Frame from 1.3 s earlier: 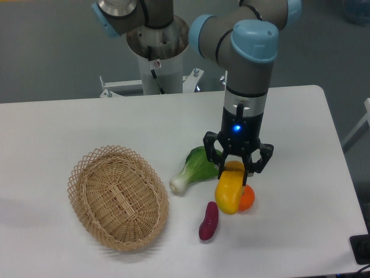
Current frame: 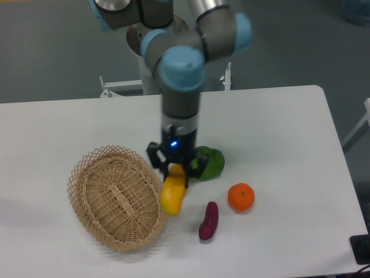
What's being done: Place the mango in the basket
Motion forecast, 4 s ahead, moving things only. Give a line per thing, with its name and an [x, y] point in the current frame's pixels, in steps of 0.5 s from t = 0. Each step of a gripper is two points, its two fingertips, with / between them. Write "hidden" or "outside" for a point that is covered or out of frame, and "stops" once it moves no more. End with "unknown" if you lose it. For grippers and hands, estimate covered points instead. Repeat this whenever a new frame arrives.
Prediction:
yellow mango: [174, 191] [144, 200] [120, 208] [117, 209] [119, 211] stops
gripper: [187, 183]/[170, 179] [146, 199]/[130, 195] [132, 203]/[116, 198] [129, 204]/[114, 198] [137, 205]/[109, 194] [142, 208]/[112, 198] [171, 211]/[138, 204] [218, 191]/[183, 182] [248, 175]/[212, 164]

